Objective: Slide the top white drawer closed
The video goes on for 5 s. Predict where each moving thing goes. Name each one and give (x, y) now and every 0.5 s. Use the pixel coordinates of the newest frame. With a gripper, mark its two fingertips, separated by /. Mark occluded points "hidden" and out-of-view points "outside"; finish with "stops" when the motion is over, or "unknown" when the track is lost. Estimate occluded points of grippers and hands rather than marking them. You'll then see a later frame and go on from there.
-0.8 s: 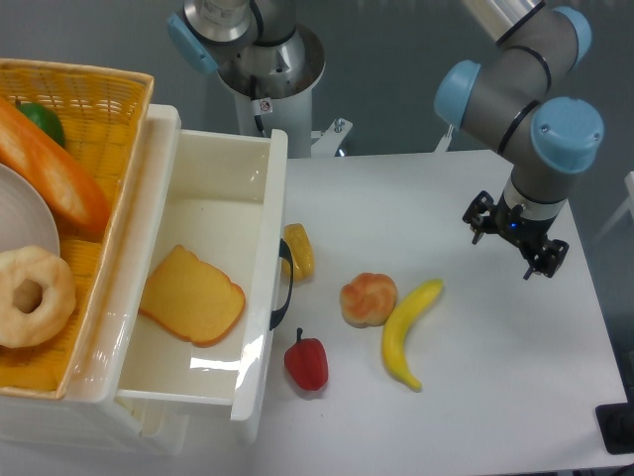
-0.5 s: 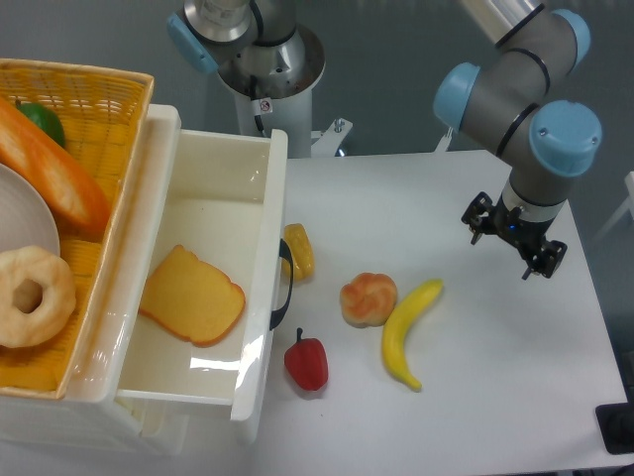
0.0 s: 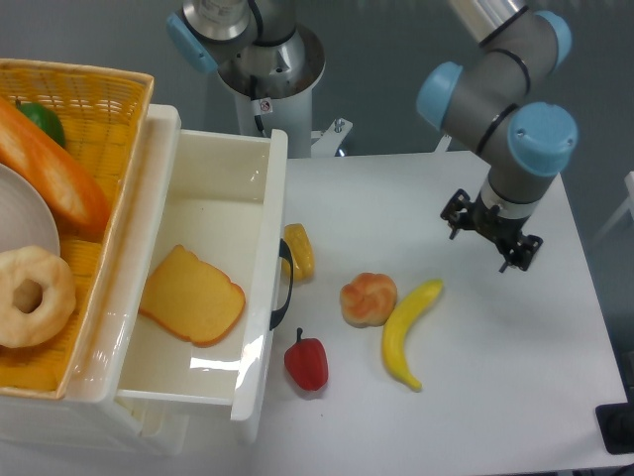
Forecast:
top white drawer: (206, 275) (206, 275) (206, 275) (206, 275) (202, 275) (186, 275) (170, 275) (146, 272) (120, 270) (103, 268) (103, 268)
slice of toast: (192, 297) (192, 297) (192, 297) (192, 297) (189, 296) (173, 296) (158, 295) hidden hidden hidden hidden
gripper: (499, 267)/(453, 237) (457, 273)/(406, 251) (379, 282)/(371, 279) (333, 281)/(333, 281) (294, 284)/(294, 284) (281, 277)/(281, 277) (267, 277)/(267, 277) (235, 277)/(235, 277) (207, 277)/(207, 277) (192, 277)/(192, 277) (330, 296)/(274, 272)

